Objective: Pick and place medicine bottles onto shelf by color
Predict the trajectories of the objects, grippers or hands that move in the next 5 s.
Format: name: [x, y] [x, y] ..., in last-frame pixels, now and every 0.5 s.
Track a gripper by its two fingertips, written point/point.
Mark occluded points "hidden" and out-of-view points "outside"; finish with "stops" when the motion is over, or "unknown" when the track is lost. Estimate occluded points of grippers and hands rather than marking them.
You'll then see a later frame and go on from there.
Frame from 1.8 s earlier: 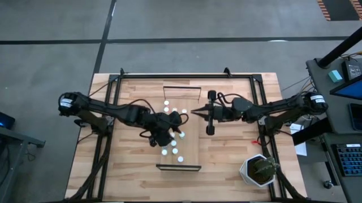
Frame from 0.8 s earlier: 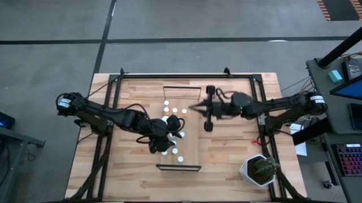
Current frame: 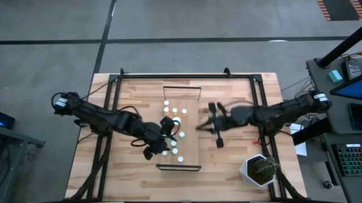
robot's left gripper: [176, 141]/[171, 149] [163, 139]/[159, 149] [157, 137]/[153, 147] [158, 139]/[154, 149] [158, 144]/[156, 154] [156, 174]/[156, 174] [150, 183]/[150, 183] [148, 182]/[148, 182] [148, 180]/[148, 180] [144, 182]/[144, 182] [143, 182]/[143, 182]
robot's right gripper: [195, 127]/[195, 127] [194, 136]/[194, 136] [195, 149]/[195, 149] [193, 154]/[193, 154] [197, 157]/[197, 157] [195, 152]/[195, 152] [186, 154]/[186, 154] [182, 155]/[182, 155] [183, 158]/[183, 158] [183, 155]/[183, 155] [186, 149]/[186, 149]

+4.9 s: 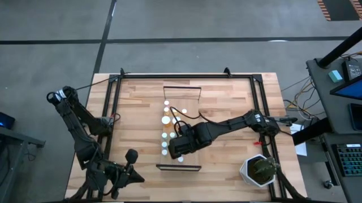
robot's left gripper: [144, 181]/[144, 181] [143, 182]/[143, 182] [143, 182]/[143, 182] [143, 182]/[143, 182] [143, 182]/[143, 182] [143, 182]/[143, 182] [143, 181]/[143, 181] [155, 166]/[155, 166] [173, 155]/[173, 155] [175, 154]/[175, 154] [170, 149]/[170, 149]
robot's right gripper: [186, 149]/[186, 149] [185, 155]/[185, 155] [185, 157]/[185, 157] [185, 158]/[185, 158] [180, 158]/[180, 158] [181, 157]/[181, 157] [177, 155]/[177, 155] [184, 154]/[184, 154] [185, 136]/[185, 136] [187, 137]/[187, 137] [188, 139]/[188, 139]

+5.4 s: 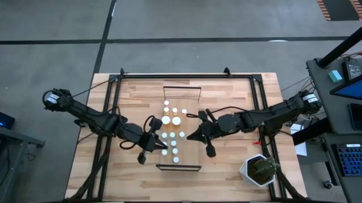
robot's left gripper: [168, 148]/[168, 148] [168, 146]/[167, 149] [169, 143]/[166, 149] [159, 142]/[156, 149] [155, 144]/[153, 150] [153, 143]/[150, 149] [153, 142]/[150, 149] [147, 138]/[145, 145] stops
robot's right gripper: [187, 138]/[187, 138] [187, 139]/[187, 139] [186, 140]/[186, 140] [188, 141]/[188, 141] [187, 150]/[187, 150] [183, 148]/[183, 148] [179, 143]/[179, 143] [186, 147]/[186, 147] [185, 150]/[185, 150] [181, 156]/[181, 156] [182, 158]/[182, 158]

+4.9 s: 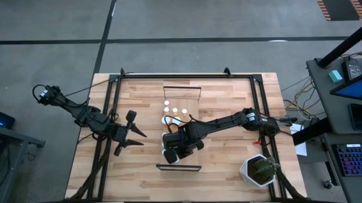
robot's left gripper: [147, 138]/[144, 144] [147, 138]/[144, 144] [147, 138]/[144, 144] [147, 138]/[144, 144] [146, 137]/[144, 144] [146, 137]/[144, 144] [146, 137]/[144, 144] [146, 137]/[144, 144] [147, 137]/[144, 144] [152, 140]/[150, 147] [162, 148]/[159, 155]
robot's right gripper: [182, 158]/[182, 158] [177, 159]/[177, 159] [180, 159]/[180, 159] [184, 160]/[184, 160] [180, 161]/[180, 161] [179, 160]/[179, 160] [176, 160]/[176, 160] [177, 160]/[177, 160] [176, 158]/[176, 158] [161, 158]/[161, 158] [168, 156]/[168, 156]

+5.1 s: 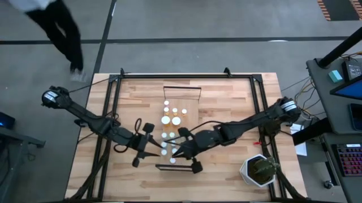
robot's left gripper: [163, 149]/[160, 155] [171, 152]/[168, 158] [171, 155]/[171, 156] [170, 154]/[170, 155] [161, 153]/[161, 153] [156, 151]/[156, 151] [152, 154]/[152, 154] [147, 152]/[147, 152] [144, 150]/[144, 150] stops
robot's right gripper: [171, 156]/[171, 156] [183, 150]/[183, 150] [187, 149]/[187, 149] [187, 148]/[187, 148] [184, 146]/[184, 146] [178, 151]/[178, 151] [185, 153]/[185, 153] [184, 154]/[184, 154] [179, 156]/[179, 156] [180, 159]/[180, 159] [178, 159]/[178, 159]

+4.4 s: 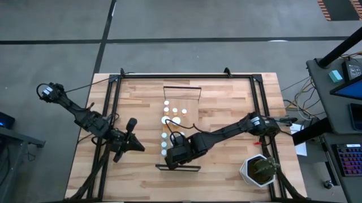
robot's right gripper: [181, 159]/[181, 159] [180, 159]/[180, 159] [175, 158]/[175, 158] [177, 159]/[177, 159] [173, 161]/[173, 161] [172, 162]/[172, 162] [172, 162]/[172, 162] [171, 160]/[171, 160] [170, 160]/[170, 160] [168, 160]/[168, 160] [174, 155]/[174, 155]

